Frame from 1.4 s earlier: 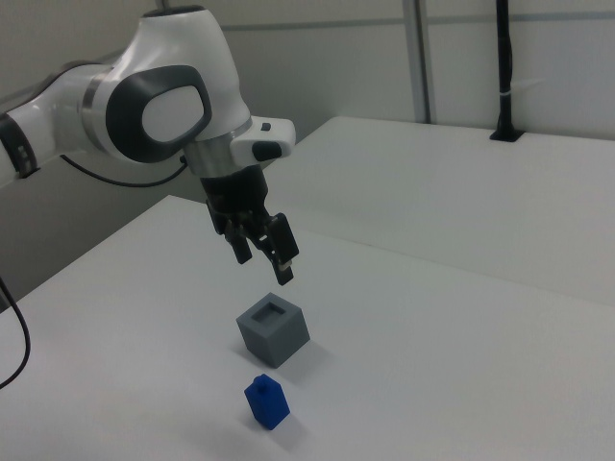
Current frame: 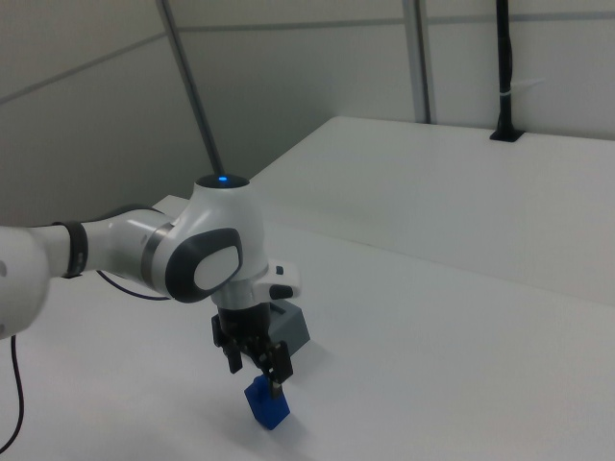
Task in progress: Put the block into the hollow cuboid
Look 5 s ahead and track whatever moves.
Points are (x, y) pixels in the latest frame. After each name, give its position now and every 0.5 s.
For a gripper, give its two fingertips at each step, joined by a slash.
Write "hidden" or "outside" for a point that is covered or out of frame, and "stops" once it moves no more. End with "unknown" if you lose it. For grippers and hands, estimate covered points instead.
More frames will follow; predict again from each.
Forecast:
blue block: (267, 402) (268, 403) (269, 394) (273, 350) (278, 306) (272, 291) (265, 295) (264, 302) (265, 304) stops
gripper: (276, 393)/(239, 371) (279, 407)/(247, 387) (272, 407)/(255, 396) (281, 348)/(260, 341) (286, 303)/(267, 296) (276, 296)/(260, 287) (262, 301)/(249, 291) (264, 310)/(251, 300) (266, 312)/(247, 300) (273, 290)/(243, 275) (270, 278)/(231, 261)

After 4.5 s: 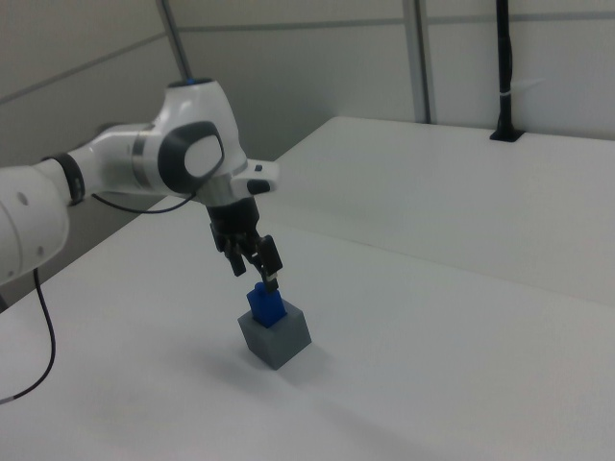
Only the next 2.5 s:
gripper: (273, 290)/(243, 275) (270, 278)/(231, 261) (273, 279)/(231, 262) (274, 276)/(232, 260) (267, 272)/(226, 258) (267, 272)/(225, 257)

